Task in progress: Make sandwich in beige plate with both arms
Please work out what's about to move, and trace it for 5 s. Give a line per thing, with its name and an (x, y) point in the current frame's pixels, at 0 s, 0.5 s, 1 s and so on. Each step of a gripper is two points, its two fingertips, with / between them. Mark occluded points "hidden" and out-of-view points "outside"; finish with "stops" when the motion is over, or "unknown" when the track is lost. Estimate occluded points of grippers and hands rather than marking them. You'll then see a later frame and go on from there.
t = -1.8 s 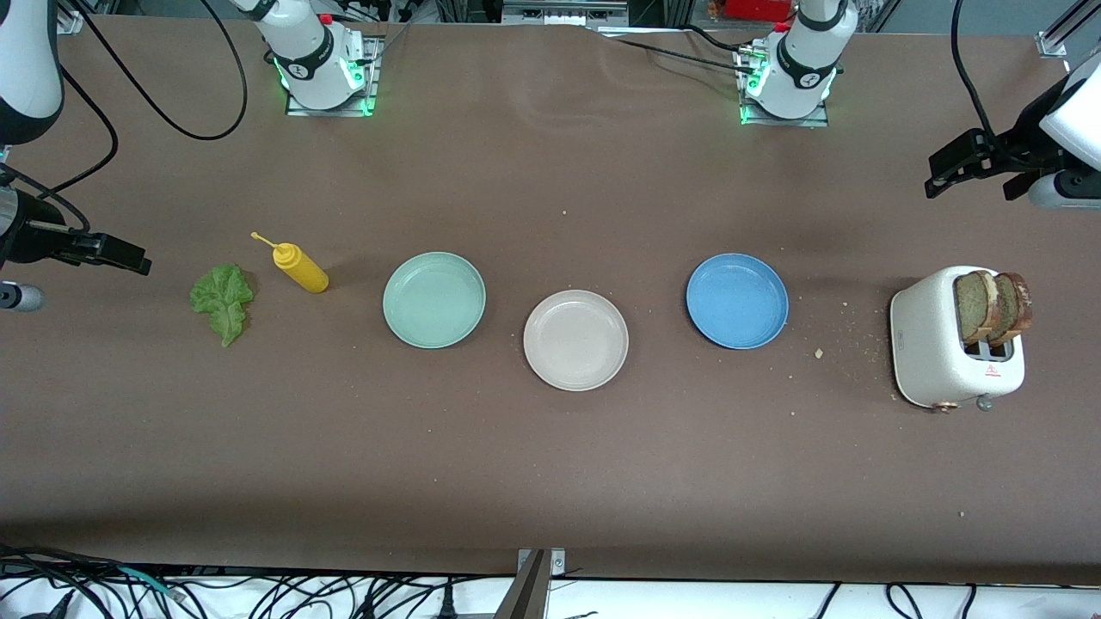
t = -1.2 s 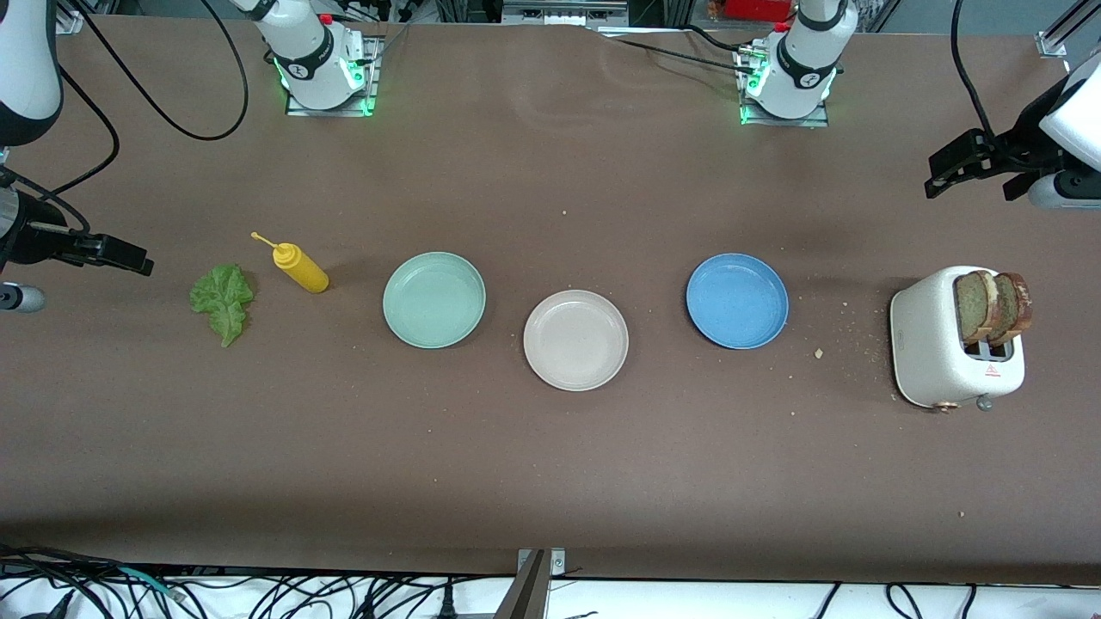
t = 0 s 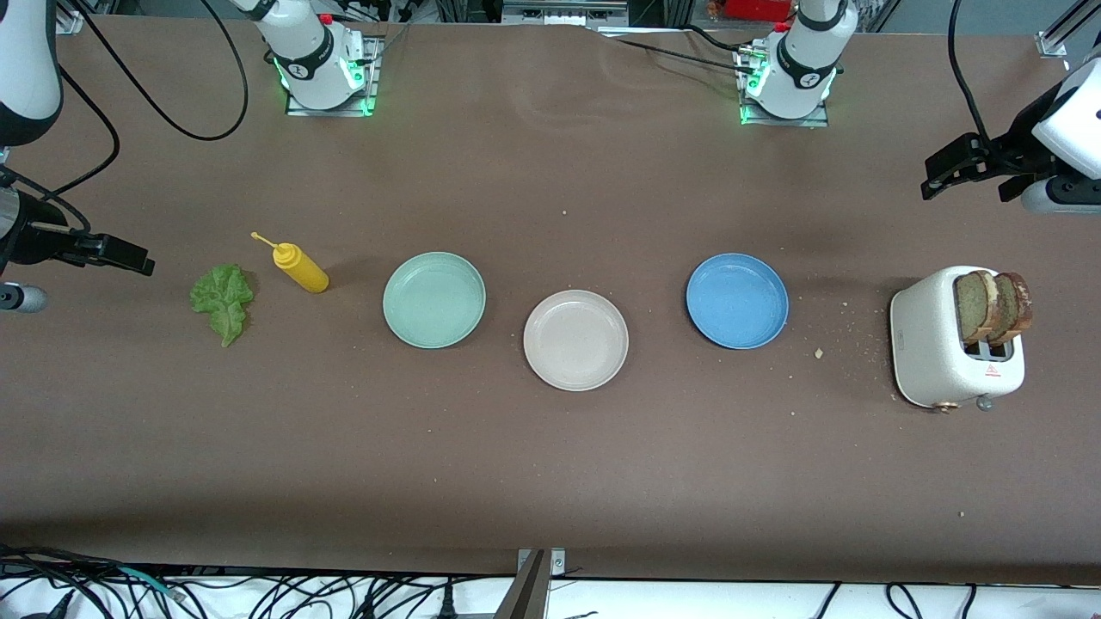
bread slice: (974, 308) (974, 308) (974, 308) (974, 308) (974, 308) (974, 308) (973, 308) (971, 308) (972, 307) (987, 304) (1007, 290)
robot's left gripper: (926, 191)/(998, 193) (926, 191)/(998, 193) (929, 192)/(1001, 193) (935, 193)/(1007, 194) (966, 229)/(1034, 232) (958, 269)/(1019, 274) (947, 292)/(1003, 299) (944, 304)/(988, 310) (966, 304)/(973, 305) (1001, 301)/(1008, 303) (1041, 286)/(1047, 287)

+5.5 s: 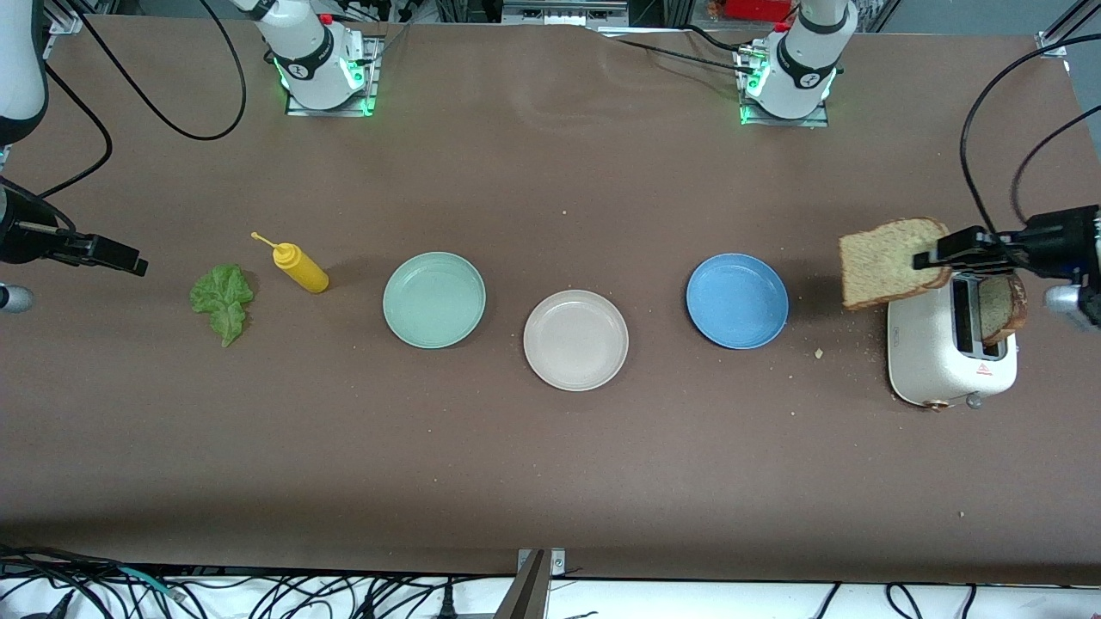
bread slice: (893, 263) (761, 256) (651, 283) (598, 309) (569, 324) (574, 334) stops
robot's left gripper: (910, 261)/(912, 263) (779, 261)/(780, 263) (658, 289)/(660, 290) (594, 321)/(596, 322) (578, 328)/(580, 329) (574, 335)/(589, 341) (620, 360)/(644, 371) (713, 374)/(751, 380) (812, 345)/(861, 353) (884, 302)/(942, 310) (910, 290)/(972, 296)
robot's right gripper: (82, 260)/(142, 269) (82, 260)/(141, 269) (81, 260)/(141, 269) (81, 260)/(141, 269) (81, 260)/(141, 269) (81, 260)/(141, 269) (81, 260)/(141, 269) (80, 260)/(140, 269) (76, 249)/(135, 259) (74, 242)/(133, 253) (130, 253)/(188, 257)

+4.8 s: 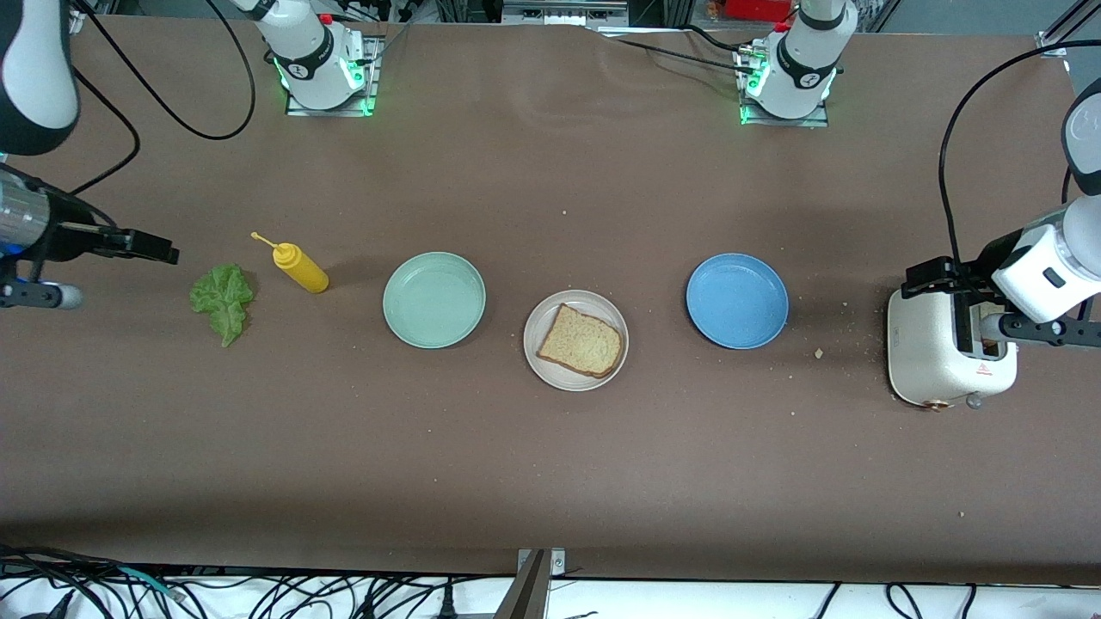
yellow mustard bottle: (299, 267) (299, 267) (299, 267) (299, 267) (299, 267) (299, 267) (299, 267) (299, 270) (299, 274) (302, 293) (311, 317)
robot's left gripper: (904, 291)/(965, 298) (917, 284)/(978, 290) (925, 282)/(987, 287) stops
robot's right gripper: (113, 250)/(171, 257) (146, 263)/(202, 249) (163, 260)/(202, 221) (204, 272)/(224, 226) (228, 282)/(242, 238) (248, 276)/(259, 234) (278, 286)/(289, 244) (295, 292)/(306, 250) (309, 293)/(318, 260) (313, 301)/(318, 287) (314, 325)/(317, 316)

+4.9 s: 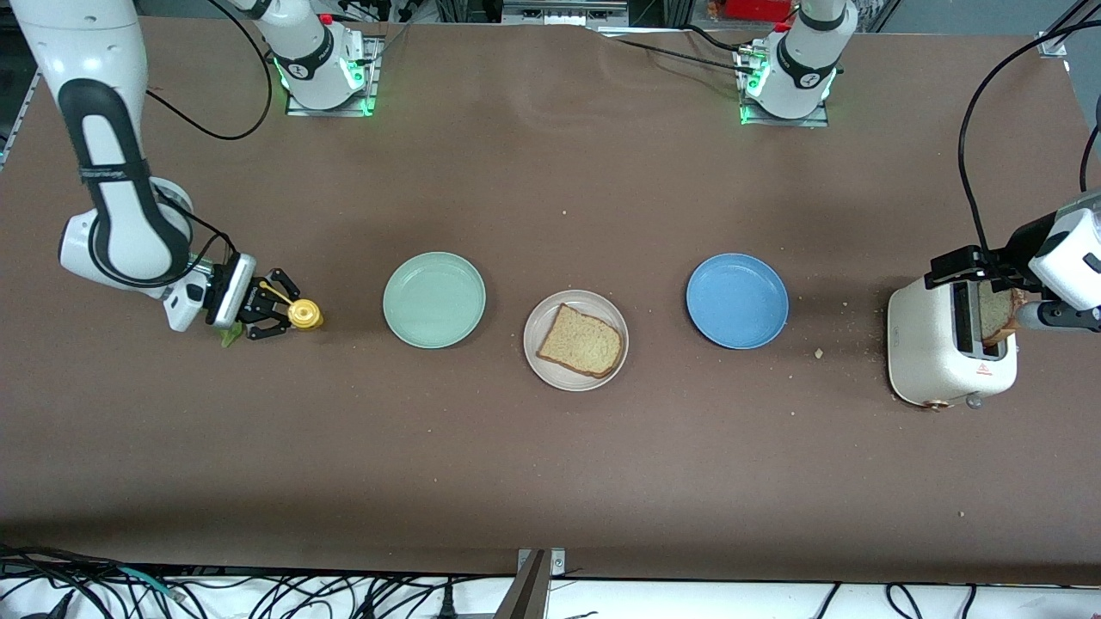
yellow mustard bottle: (305, 315) (346, 328) (391, 328) (424, 309) (451, 301) (470, 301) (477, 310) (483, 319) (429, 333) (371, 348) (331, 325)
robot's right gripper: (312, 322)/(316, 312) (341, 334)/(344, 325) (372, 334)/(376, 325) (407, 311)/(411, 302) (435, 306)/(438, 298) (452, 305)/(455, 298) (465, 311)/(467, 305) (465, 322)/(466, 316) (435, 327)/(437, 320) (333, 347)/(338, 337) (285, 341)/(288, 330)

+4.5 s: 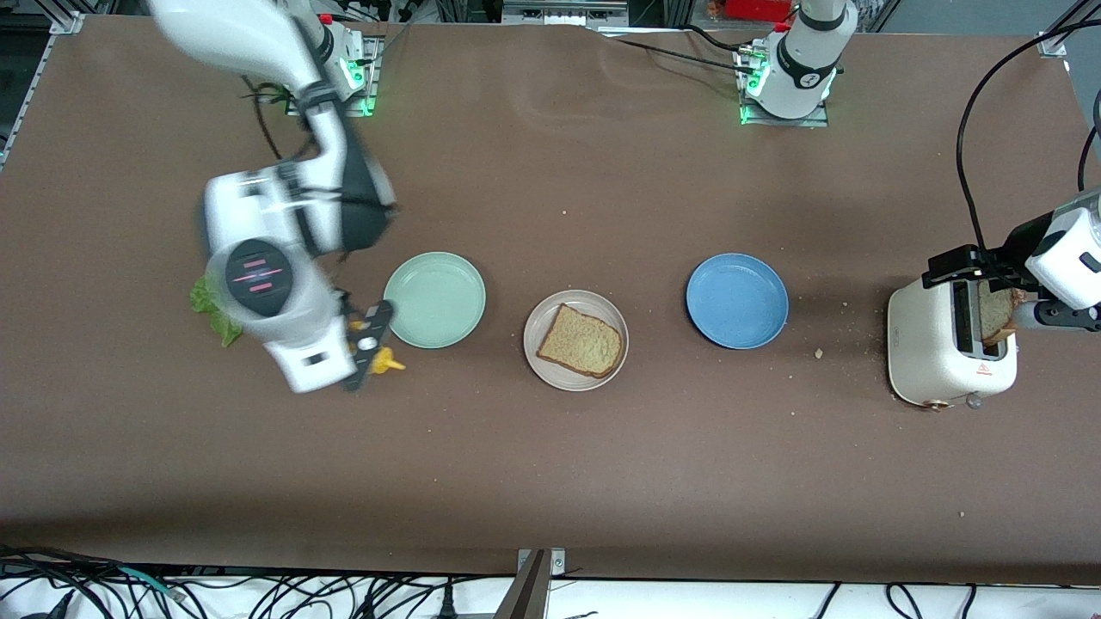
yellow mustard bottle: (366, 349) (328, 323) (290, 296) (300, 276) (313, 264) (314, 267) (308, 266) (284, 265) (260, 264) (243, 267) (262, 272)
robot's right gripper: (327, 348)/(332, 338) (286, 337)/(289, 327) (290, 299)/(293, 288) (315, 276)/(317, 267) (332, 270)/(335, 261) (329, 276)/(332, 265) (319, 291)/(328, 254) (264, 308)/(273, 263) (226, 303)/(234, 258) (204, 305)/(212, 260) (168, 296)/(180, 255)

